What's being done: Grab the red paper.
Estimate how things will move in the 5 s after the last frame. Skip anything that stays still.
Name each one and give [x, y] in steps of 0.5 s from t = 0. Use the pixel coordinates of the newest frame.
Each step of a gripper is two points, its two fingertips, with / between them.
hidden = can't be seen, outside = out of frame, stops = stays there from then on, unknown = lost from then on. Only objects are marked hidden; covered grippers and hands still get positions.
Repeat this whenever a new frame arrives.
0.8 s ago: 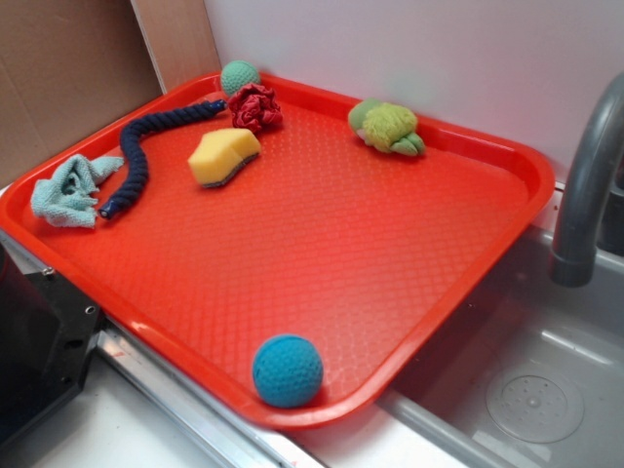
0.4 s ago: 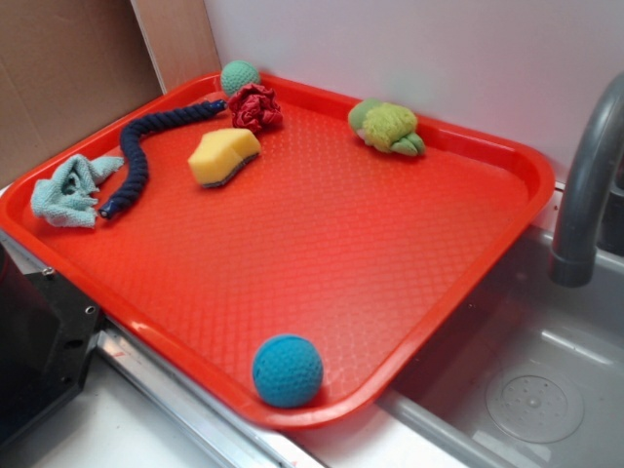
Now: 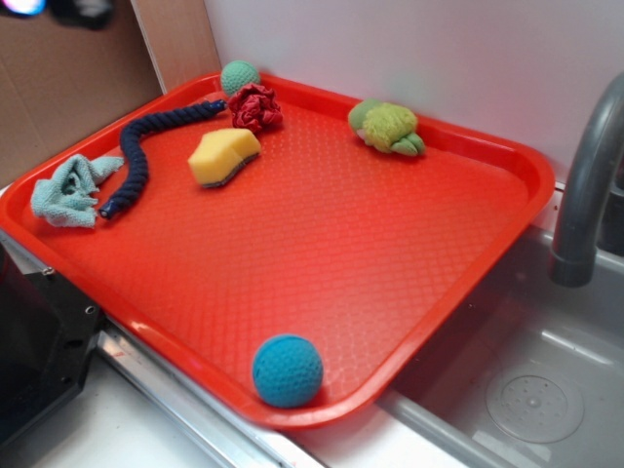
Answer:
robot's right gripper: [51, 31]/[107, 41] [178, 64]/[237, 72] [158, 82]/[218, 87] [176, 105]/[234, 105] [182, 117]/[237, 124] [192, 125]/[245, 129] [221, 118]/[274, 120] [221, 123]/[274, 129] [225, 104]/[279, 107] [228, 96]/[282, 96] [229, 95]/[281, 93]

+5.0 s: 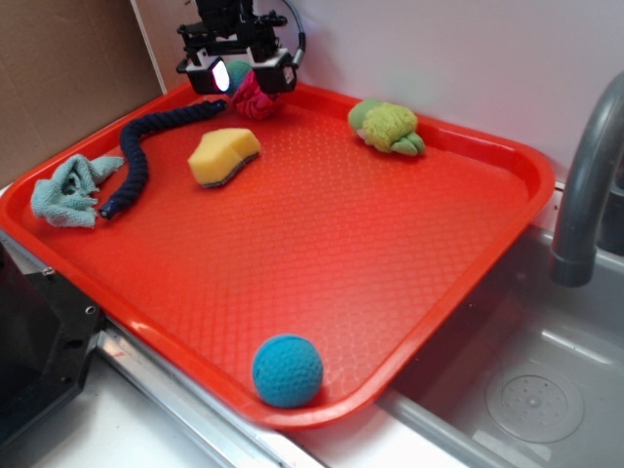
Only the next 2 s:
crumpled red paper: [256, 96] [252, 96] [254, 97] [251, 100] [244, 104]
robot's right gripper: [229, 95]/[281, 93] [237, 106]/[289, 105] [251, 109]/[302, 109] [260, 112]/[302, 113] [246, 119]/[288, 121]

